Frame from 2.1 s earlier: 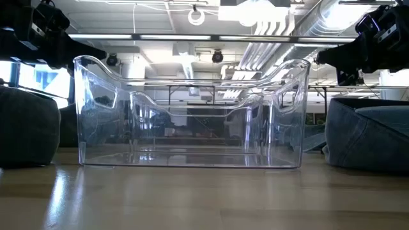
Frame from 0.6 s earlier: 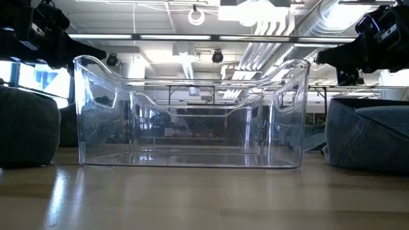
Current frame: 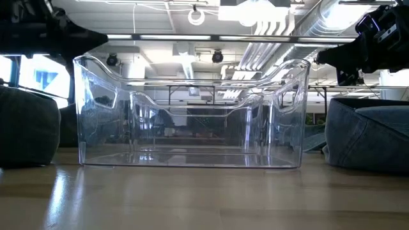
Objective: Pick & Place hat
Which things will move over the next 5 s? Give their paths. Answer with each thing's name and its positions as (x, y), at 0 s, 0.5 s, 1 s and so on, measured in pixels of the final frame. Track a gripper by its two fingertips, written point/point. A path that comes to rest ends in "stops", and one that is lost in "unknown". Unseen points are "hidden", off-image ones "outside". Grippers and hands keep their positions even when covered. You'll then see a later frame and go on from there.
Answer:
dark baseball cap: (89, 126) (89, 126) (89, 126) (89, 126) (89, 126) (91, 119) (116, 84) (152, 34) (184, 5) (208, 1) hidden
robot's left gripper: (113, 25)/(113, 25) (135, 7)/(135, 7) (109, 39)/(110, 39) (64, 73)/(77, 80) (75, 106)/(84, 110) (100, 101)/(101, 100) (141, 38)/(141, 38) outside outside outside outside
robot's right gripper: (320, 56)/(319, 57) (320, 56)/(319, 57) (320, 56)/(319, 57) (320, 56)/(319, 56) (320, 56)/(319, 56) (320, 55)/(319, 56) (320, 55)/(319, 56) (325, 23)/(325, 24) outside outside outside

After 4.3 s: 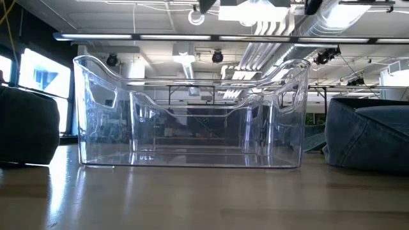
dark baseball cap: (208, 1) hidden hidden hidden (267, 6) (288, 10) (275, 6) (262, 3) (254, 1) hidden (278, 3)

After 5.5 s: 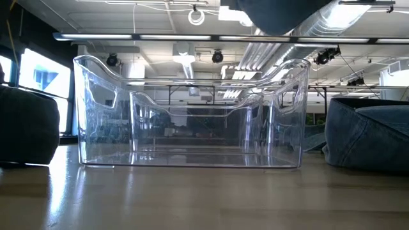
dark baseball cap: (278, 3) (281, 5) (282, 2) hidden hidden hidden (249, 2) (281, 2) (256, 2) (253, 2) (275, 2)

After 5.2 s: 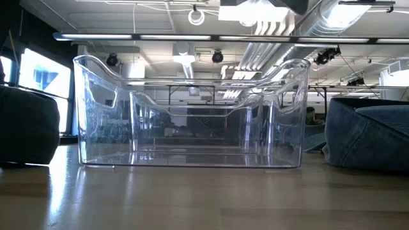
dark baseball cap: (291, 2) (276, 3) (261, 3) hidden hidden hidden hidden (267, 4) (265, 12) (263, 20) (183, 32)
robot's left gripper: outside outside outside outside outside outside outside outside outside outside (208, 1)/(208, 1)

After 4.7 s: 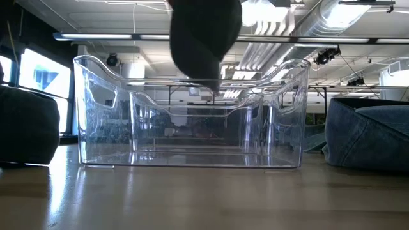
dark baseball cap: (206, 27) (167, 35) (178, 71) (187, 90) (190, 97) (184, 102) (179, 104) (178, 103) (182, 105) (188, 107) (189, 107)
robot's left gripper: outside (199, 7)/(199, 7) (199, 32)/(199, 32) (204, 51)/(204, 51) (216, 62)/(216, 62) (204, 76)/(205, 76) (173, 75)/(187, 75) (164, 43)/(172, 37) (158, 67)/(159, 67) (183, 86)/(183, 86) (184, 50)/(188, 46)

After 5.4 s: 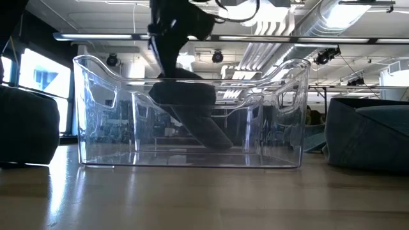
robot's left gripper: (172, 68)/(173, 67) (174, 72)/(175, 72) (205, 13)/(206, 12) (185, 43)/(186, 42) (166, 64)/(182, 53) (183, 81)/(198, 68) (195, 73)/(208, 58) (199, 57)/(209, 40) (170, 52)/(182, 37) (165, 21)/(177, 2) (170, 14)/outside
robot's right gripper: outside outside outside outside outside outside outside outside outside outside/(299, 5) (310, 57)/(317, 65)

